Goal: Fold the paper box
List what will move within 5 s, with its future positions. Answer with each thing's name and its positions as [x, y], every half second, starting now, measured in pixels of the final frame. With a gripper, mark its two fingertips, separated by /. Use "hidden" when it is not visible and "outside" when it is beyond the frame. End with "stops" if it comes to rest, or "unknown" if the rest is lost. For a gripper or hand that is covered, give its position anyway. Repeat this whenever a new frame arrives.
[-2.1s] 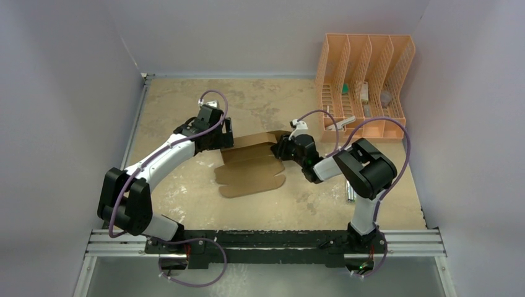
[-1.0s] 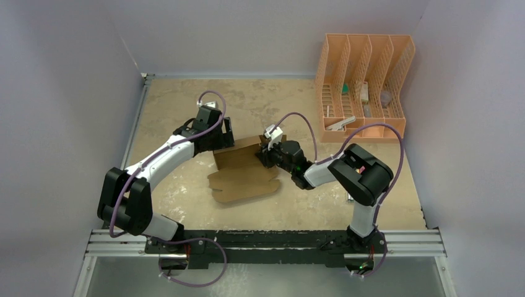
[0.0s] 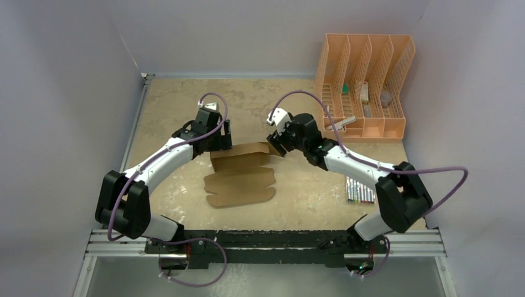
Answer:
brown cardboard box: [240, 171] [239, 172] [239, 174] [241, 173] [244, 170] [239, 167] [235, 162] [234, 161] [236, 159] [228, 149] [228, 148]
robot's left gripper: [208, 146]/[229, 144] [209, 146]/[230, 145] [212, 147]/[232, 144] [214, 147]/[233, 144] [212, 150]/[231, 146] [215, 142]/[234, 141] [223, 141]/[242, 142] [222, 140]/[241, 139] [230, 140]/[248, 138] [201, 131]/[222, 127] [197, 119]/[218, 115]
robot's right gripper: [273, 143]/[284, 130] [268, 145]/[275, 134] [261, 153]/[264, 150] [259, 148]/[260, 147] [260, 146]/[262, 145] [259, 144]/[261, 143] [258, 144]/[261, 143] [262, 144]/[263, 143] [260, 139]/[260, 139] stops

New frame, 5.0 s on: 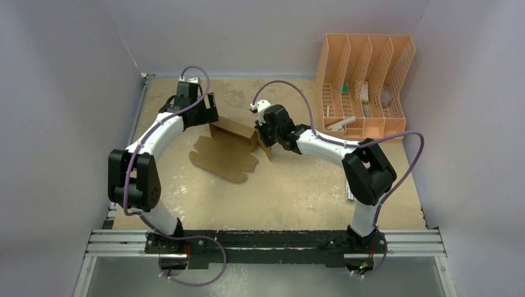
brown cardboard box: [228, 148] [229, 149] [233, 152] [240, 157] [241, 159] [241, 159] [241, 159] [241, 159] [241, 159] [245, 158] [249, 157]
robot's left gripper: [196, 122]/[217, 118] [208, 121]/[223, 118] [212, 135]/[223, 131] [213, 147]/[224, 142] [214, 148]/[225, 143] [214, 147]/[225, 142] [214, 146]/[225, 142] [214, 146]/[225, 142] [214, 146]/[226, 142] [217, 148]/[228, 144] [218, 150]/[229, 146]
robot's right gripper: [262, 137]/[262, 137] [261, 137]/[261, 137] [261, 134]/[261, 134] [259, 136]/[261, 136] [262, 139]/[265, 137] [261, 143]/[264, 138] [261, 150]/[262, 142] [281, 128]/[284, 120] [267, 148]/[269, 138] [258, 146]/[261, 136] [257, 138]/[259, 134]

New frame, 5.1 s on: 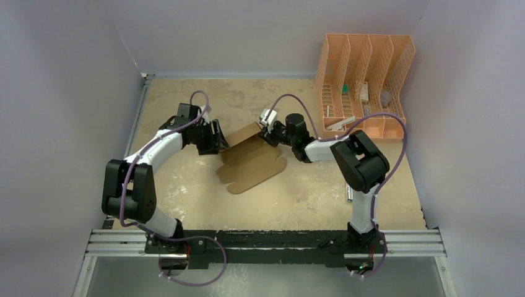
brown cardboard box: [249, 157] [253, 158] [251, 160] [245, 163] [245, 163] [245, 163] [245, 163] [242, 160] [235, 152] [233, 146] [241, 144]
robot's left gripper: [218, 151]/[230, 147] [224, 159]/[235, 155] [230, 164]/[241, 160] [216, 119]/[231, 115] [210, 130]/[227, 128] [222, 137]/[240, 144] [223, 139]/[238, 149] [226, 142]/[232, 145] [217, 137]/[221, 138] [216, 164]/[220, 163] [235, 166]/[240, 162]
robot's right gripper: [258, 135]/[259, 133] [257, 134]/[257, 133] [254, 135]/[255, 134] [250, 138]/[250, 138] [254, 145]/[259, 139] [269, 154]/[279, 150] [280, 158]/[292, 157] [281, 158]/[293, 158] [280, 157]/[292, 156] [270, 147]/[282, 143] [265, 142]/[276, 136]

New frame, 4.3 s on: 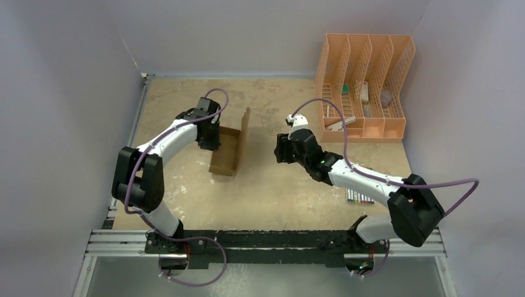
brown cardboard box: [231, 146] [238, 145] [244, 144] [244, 144] [244, 144] [251, 142] [255, 139] stops
robot's left gripper: [214, 149]/[218, 149] [223, 166]/[228, 163] [251, 164]/[255, 160] [230, 158]/[236, 152] [224, 162]/[230, 156] [231, 159]/[237, 153] [209, 142]/[225, 138] [203, 129]/[220, 130] [202, 118]/[219, 122] [209, 115]/[223, 122] [215, 113]/[226, 124]
robot's right gripper: [275, 151]/[287, 148] [264, 143]/[276, 138] [264, 134]/[275, 127] [255, 123]/[265, 114] [243, 128]/[248, 122] [248, 139]/[249, 138] [258, 125]/[264, 115] [281, 141]/[290, 129] [280, 135]/[286, 126] [281, 134]/[284, 129] [281, 132]/[281, 132]

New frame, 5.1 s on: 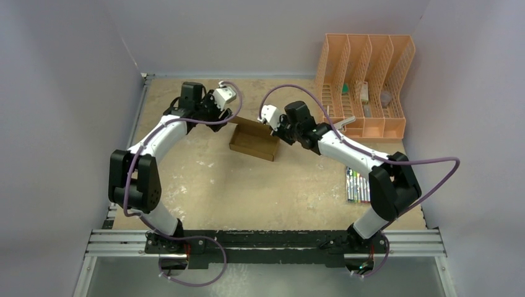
brown cardboard box: [255, 139] [254, 140] [253, 136] [253, 133] [256, 137] [256, 140] [254, 147] [253, 153] stops
robot's left gripper: [218, 112]/[227, 123] [224, 118]/[229, 127] [228, 123]/[229, 124] [229, 128]/[230, 129] [236, 138]/[237, 138] [237, 140]/[238, 140] [235, 146]/[236, 146] [229, 163]/[231, 162] [215, 166]/[225, 164] [202, 131]/[218, 125] [219, 144]/[231, 141]
robot's right gripper: [281, 133]/[281, 133] [280, 133]/[280, 133] [278, 132]/[278, 132] [277, 124]/[277, 124] [278, 125]/[278, 125] [277, 128]/[277, 128] [275, 136]/[275, 136] [275, 150]/[279, 149] [275, 152]/[288, 149] [267, 116]/[282, 112] [271, 141]/[284, 138]

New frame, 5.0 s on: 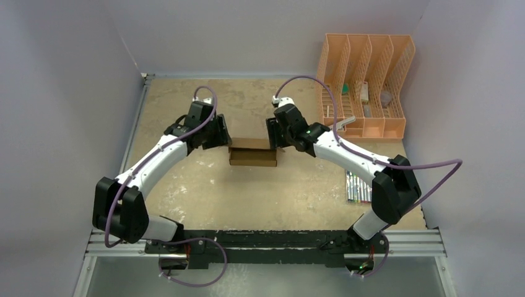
brown cardboard box: [253, 152] [253, 156] [253, 158] [251, 160] [250, 160] [249, 160] [249, 163] [250, 167] [250, 170] [249, 176] [253, 173]
robot's left gripper: [219, 143]/[231, 141] [219, 171]/[229, 168] [216, 146]/[227, 140] [222, 153]/[228, 148] [214, 162]/[222, 155] [194, 147]/[203, 139] [209, 142]/[219, 136] [224, 146]/[231, 141] [222, 159]/[230, 154] [221, 167]/[228, 161] [220, 171]/[227, 164]
robot's right gripper: [271, 140]/[284, 137] [274, 158]/[286, 155] [267, 140]/[280, 136] [246, 149]/[252, 146] [236, 151]/[240, 148] [250, 146]/[260, 141] [259, 159]/[269, 155] [250, 154]/[260, 149] [247, 157]/[258, 148] [243, 184]/[250, 166] [251, 181]/[256, 168]

